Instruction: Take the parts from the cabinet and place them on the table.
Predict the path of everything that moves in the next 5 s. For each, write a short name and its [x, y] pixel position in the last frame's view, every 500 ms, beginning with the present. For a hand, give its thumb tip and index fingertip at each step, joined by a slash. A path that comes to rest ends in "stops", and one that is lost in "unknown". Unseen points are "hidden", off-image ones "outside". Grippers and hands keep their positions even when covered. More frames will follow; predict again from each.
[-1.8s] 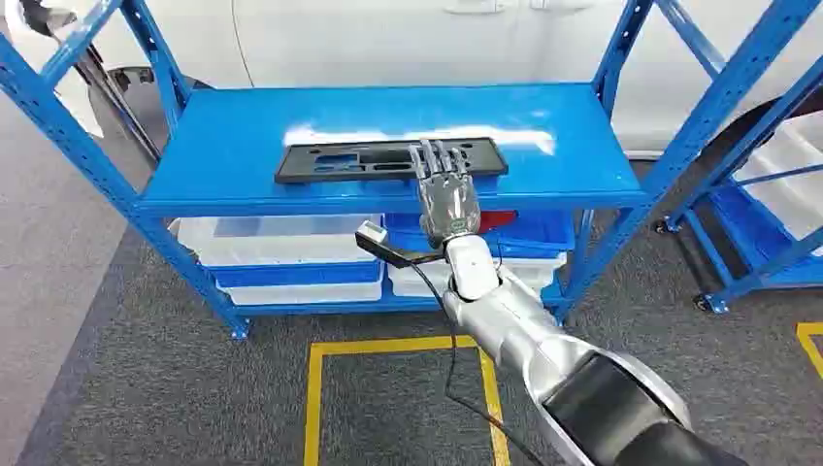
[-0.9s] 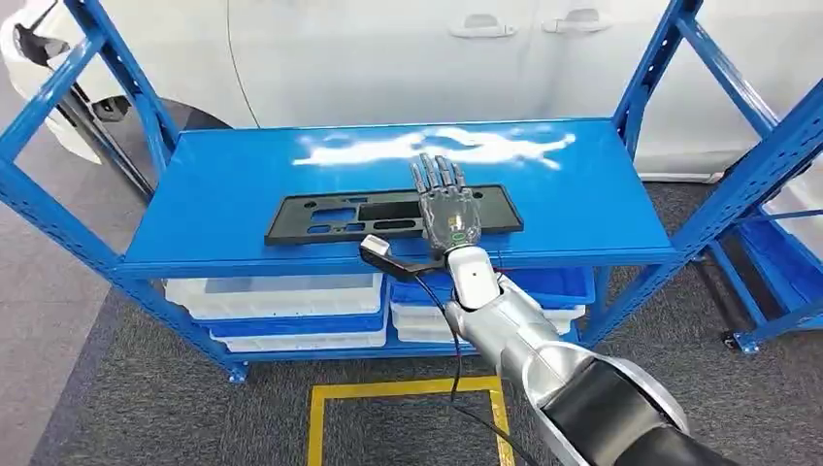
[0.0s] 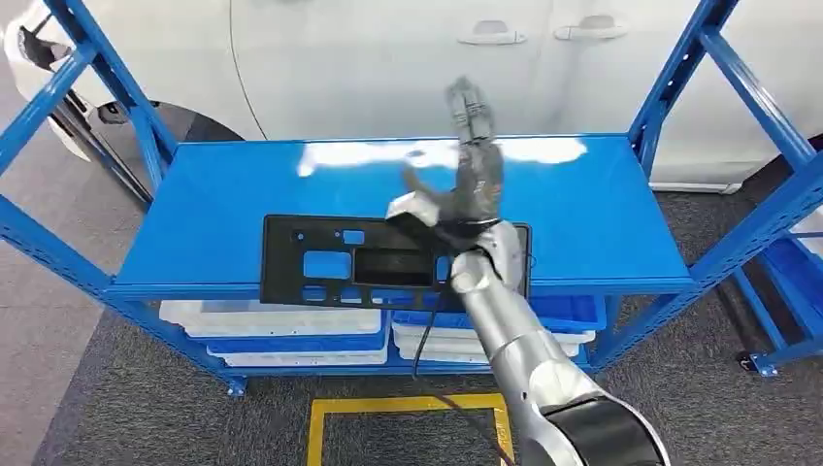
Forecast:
black license plate holder: [396, 264] [406, 268] [398, 272] [395, 274] [387, 277] [392, 277] [392, 275] [383, 275] [381, 275] [393, 275] [394, 275]
right robot hand: [408, 171]/[453, 88] [589, 76]/[669, 88] [533, 139]/[584, 77] [452, 219]/[485, 112] [384, 310]/[379, 223] [371, 320]/[343, 248] [348, 288]/[316, 218] [327, 267]/[291, 201] [330, 263]/[296, 206] [336, 261]/[301, 214] [345, 260]/[309, 216]

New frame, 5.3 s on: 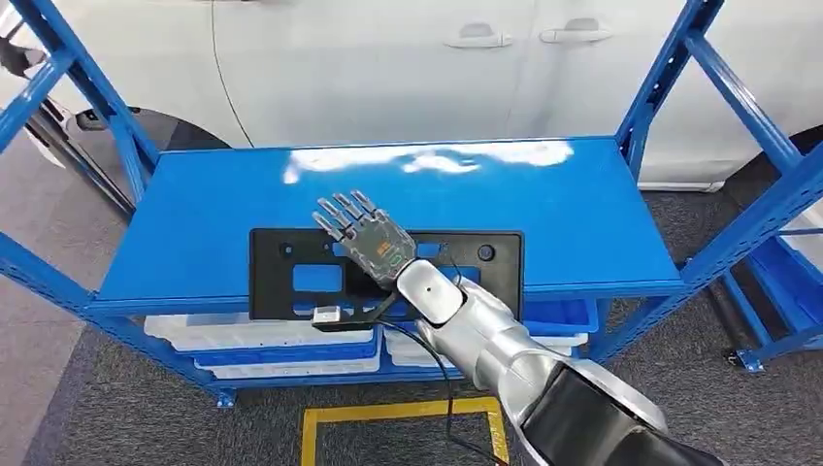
right robot hand: [350, 259]/[314, 215] [353, 251]/[317, 207] [353, 244]/[318, 194] [389, 205]/[375, 142] [455, 240]/[444, 148] [448, 348]/[421, 232] [426, 336]/[433, 261] [426, 343]/[414, 288] [426, 344]/[393, 296] [370, 319]/[331, 281] [351, 306]/[312, 270]

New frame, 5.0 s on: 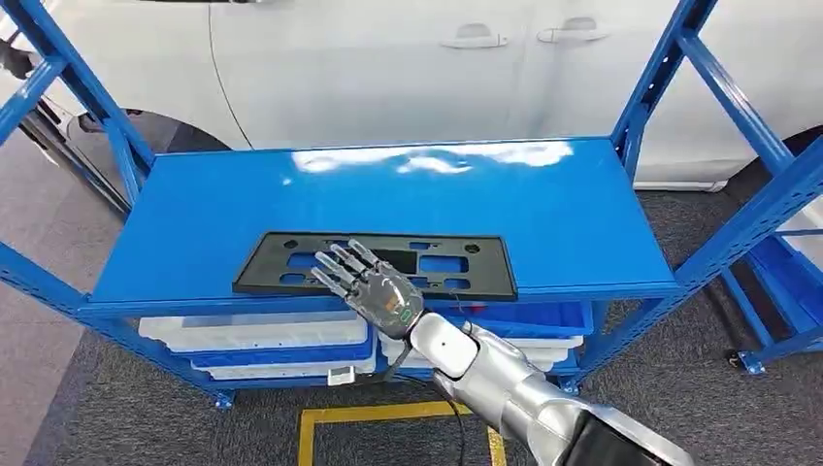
black license plate holder: [377, 265] [396, 265] [414, 254] [417, 255] [383, 229] [396, 197] [448, 219] [495, 270] [519, 301] [543, 333] [556, 353]
right robot hand: [351, 306]/[312, 270] [351, 305]/[318, 275] [356, 291]/[336, 274] [359, 286]/[338, 269] [369, 250]/[355, 228] [431, 220]/[425, 202] [482, 249]/[484, 225] [504, 303]/[514, 264] [519, 313]/[519, 279] [534, 324]/[523, 294] [542, 337]/[526, 305]

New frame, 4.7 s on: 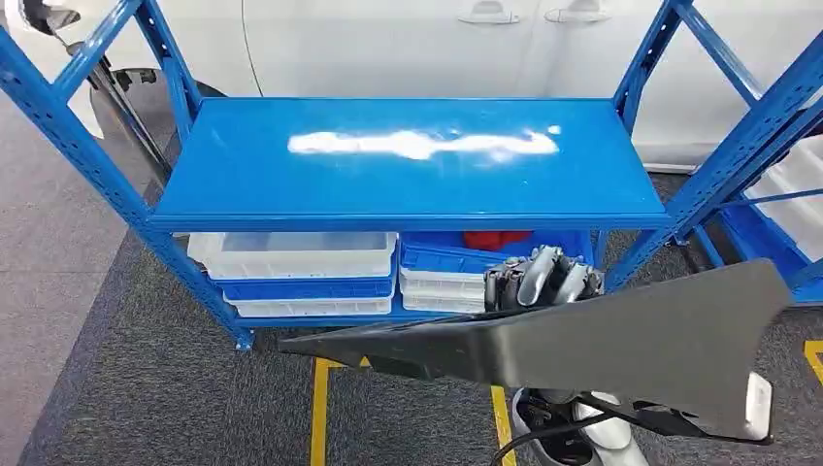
black license plate holder: [553, 345] [558, 358] [563, 373] [566, 360] [574, 359] [586, 363] [584, 376] [555, 391] [544, 405] [561, 401] [585, 384]
right robot hand: [540, 328]/[525, 300] [544, 342]/[527, 309] [551, 351]/[537, 315] [558, 339]/[543, 301] [565, 340]/[549, 304] [590, 338]/[582, 303] [608, 357]/[612, 321] [598, 395]/[607, 362] [580, 414]/[586, 383] [576, 395]/[580, 362] [581, 358]/[585, 322]

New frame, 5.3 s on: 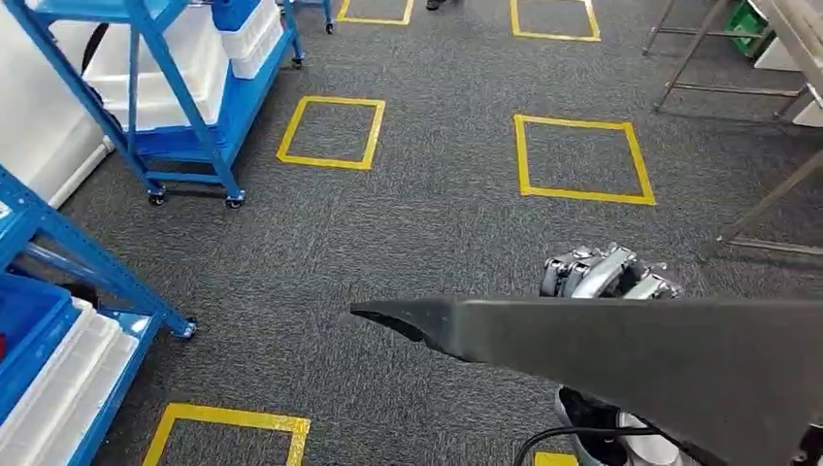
black license plate holder: [604, 363] [600, 337] [598, 320] [598, 320] [598, 348] [584, 315] [565, 280] [548, 267] [540, 273] [534, 264] [536, 270]
right robot hand: [581, 335]/[576, 301] [584, 331]/[579, 296] [587, 326]/[582, 292] [590, 322]/[585, 290] [594, 326]/[594, 291] [570, 311]/[568, 276] [557, 294]/[554, 260] [554, 289]/[552, 255] [547, 293]/[547, 260] stops

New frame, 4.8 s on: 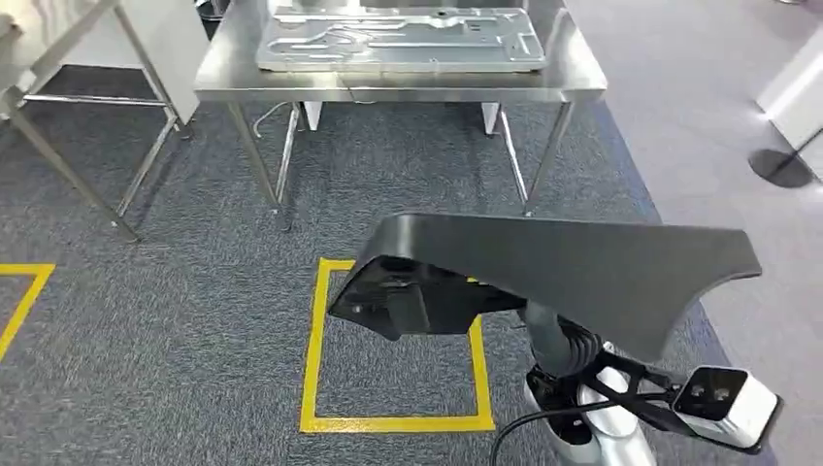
black license plate holder: [534, 281] [540, 255] [542, 266] [536, 257] [516, 247] [504, 258] [495, 275] [498, 266] [509, 283] [555, 255] [611, 219]
right robot hand: [540, 299]/[541, 265] [553, 286]/[553, 254] [551, 293]/[552, 260] [547, 292]/[549, 258] [536, 284]/[540, 250] [528, 297]/[534, 263] [521, 315]/[529, 281] [519, 310]/[527, 274] [528, 299]/[531, 260] [546, 288]/[547, 253] [615, 252]/[615, 216]

